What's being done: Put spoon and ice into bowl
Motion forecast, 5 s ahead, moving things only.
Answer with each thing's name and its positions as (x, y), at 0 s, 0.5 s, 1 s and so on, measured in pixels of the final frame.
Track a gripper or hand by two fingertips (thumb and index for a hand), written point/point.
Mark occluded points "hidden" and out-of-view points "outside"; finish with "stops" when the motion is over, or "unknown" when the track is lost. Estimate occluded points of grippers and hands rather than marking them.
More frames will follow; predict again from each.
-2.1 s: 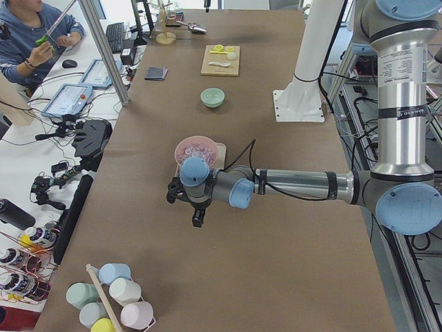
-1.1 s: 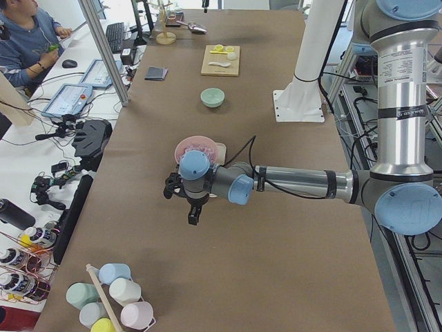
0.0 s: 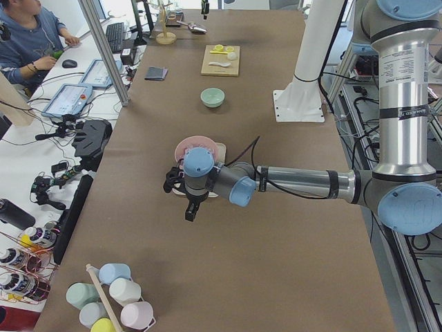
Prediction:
white spoon: (220, 64) (220, 64) (220, 64) (220, 64) (220, 64) (220, 64) (220, 64) (220, 64) (217, 63) (211, 62) (206, 67)
left gripper: (187, 220)/(192, 221) (184, 211)/(189, 213) (180, 201)/(185, 202) (175, 184)/(180, 185) (170, 167)/(175, 169) (167, 158)/(172, 159) (168, 158)/(173, 160) (168, 159)/(173, 160) (168, 159)/(173, 160) (169, 159)/(174, 160) (177, 157)/(181, 158)
right gripper: (204, 19)/(207, 19) (205, 26)/(207, 25) (207, 34)/(209, 33) (212, 47)/(213, 45) (216, 59)/(217, 57) (219, 66)/(219, 64) (218, 66)/(218, 64) (217, 65)/(218, 64) (214, 64)/(215, 63) (208, 63)/(208, 62) (203, 68)/(203, 66)
hand on the left: (53, 58)/(57, 61) (64, 58)/(68, 62) (71, 58)/(75, 63) stops
hand on the right: (70, 43)/(75, 44) (70, 44)/(74, 45) (69, 44)/(74, 45) (71, 42)/(75, 44) (72, 41)/(76, 43) (74, 42)/(78, 44) (78, 46)/(82, 49) stops

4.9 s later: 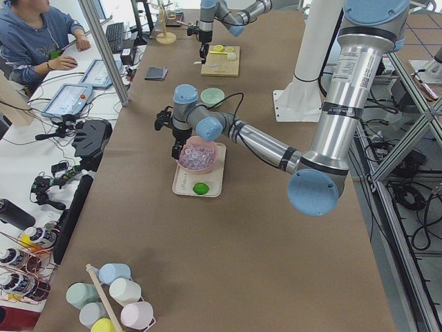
white spoon: (207, 64) (206, 76) (206, 84) (207, 88) (209, 92) hidden hidden hidden hidden hidden (209, 96)
clear ice cube: (192, 156) (192, 156) (192, 156) (192, 156) (192, 156) (192, 146) (193, 132) (194, 119) (200, 111) (206, 103) (211, 97)
left gripper: (173, 158)/(178, 159) (184, 154)/(189, 155) (189, 153)/(194, 154) (189, 153)/(194, 155) (189, 154)/(194, 157) (189, 145)/(194, 147) (190, 131)/(195, 134) (192, 118)/(196, 120) (198, 110)/(202, 112) (205, 101)/(208, 103) (206, 103)/(209, 104)
right gripper: (203, 64)/(204, 62) (202, 76)/(203, 74) (202, 83)/(203, 81) (203, 86)/(205, 84) (205, 90)/(206, 88) (206, 82)/(207, 80) (207, 71)/(209, 69) (208, 59)/(210, 57) (206, 49)/(208, 47) (204, 38)/(206, 37) (203, 29)/(205, 28)
hand on the right: (79, 48)/(83, 50) (79, 48)/(83, 50) (79, 48)/(83, 50) (79, 48)/(83, 50) (79, 48)/(83, 50) (81, 42)/(86, 42) (84, 33)/(89, 32) (88, 26)/(94, 23) (97, 27)/(104, 25) (106, 29)/(114, 26) (112, 30)/(121, 28)

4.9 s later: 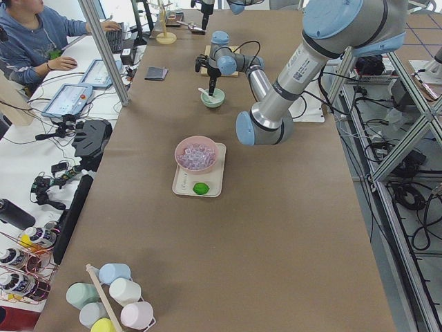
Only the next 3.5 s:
left gripper: (209, 95)/(212, 96) (198, 122)/(202, 124) (187, 150)/(192, 153) (178, 177)/(185, 180) (185, 201)/(191, 203) (192, 225)/(197, 226) (191, 227)/(196, 228) (188, 226)/(194, 227)
right gripper: (203, 30)/(205, 30) (202, 26)/(204, 25) (202, 21)/(204, 21) (201, 16)/(203, 16) (203, 14)/(205, 14) (205, 11)/(207, 11) stops
hand on the left: (72, 59)/(77, 64) (71, 59)/(76, 64) (71, 59)/(76, 63) (70, 57)/(75, 62) (69, 52)/(74, 56) (68, 47)/(73, 51) (65, 48)/(69, 52) (61, 49)/(65, 53)

